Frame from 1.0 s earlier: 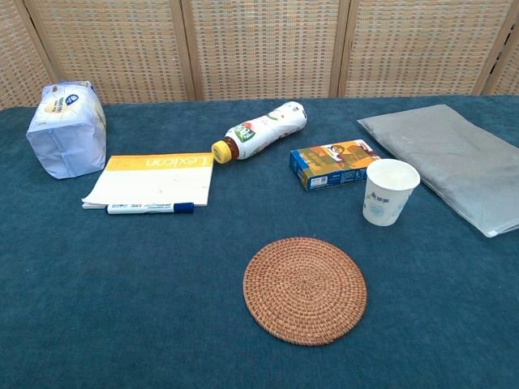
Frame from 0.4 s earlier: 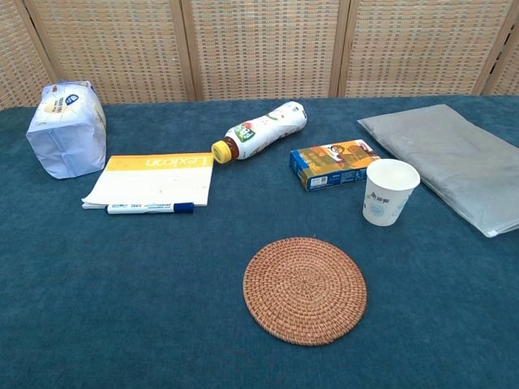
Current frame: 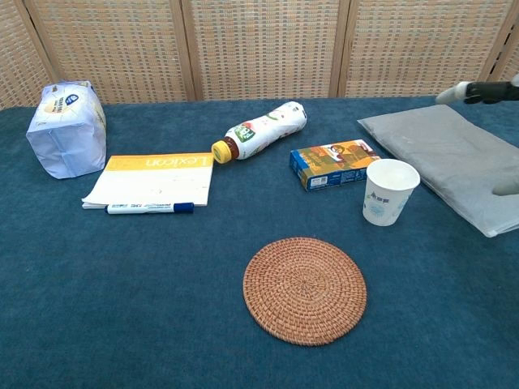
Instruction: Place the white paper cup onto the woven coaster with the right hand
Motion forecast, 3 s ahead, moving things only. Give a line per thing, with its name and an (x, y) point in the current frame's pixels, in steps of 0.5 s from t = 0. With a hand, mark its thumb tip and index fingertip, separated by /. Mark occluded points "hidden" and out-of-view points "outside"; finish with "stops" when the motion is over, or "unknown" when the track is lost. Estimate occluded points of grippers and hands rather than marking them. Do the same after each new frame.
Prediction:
white paper cup: (389, 191) (389, 191) (390, 191) (358, 205) (315, 254) (308, 257) (298, 259)
right robot hand: (494, 191)/(437, 100) (415, 205)/(370, 141) (394, 204)/(371, 161) (366, 219)/(336, 177) (326, 270)/(289, 230) (321, 274)/(281, 234) (329, 271)/(245, 187)

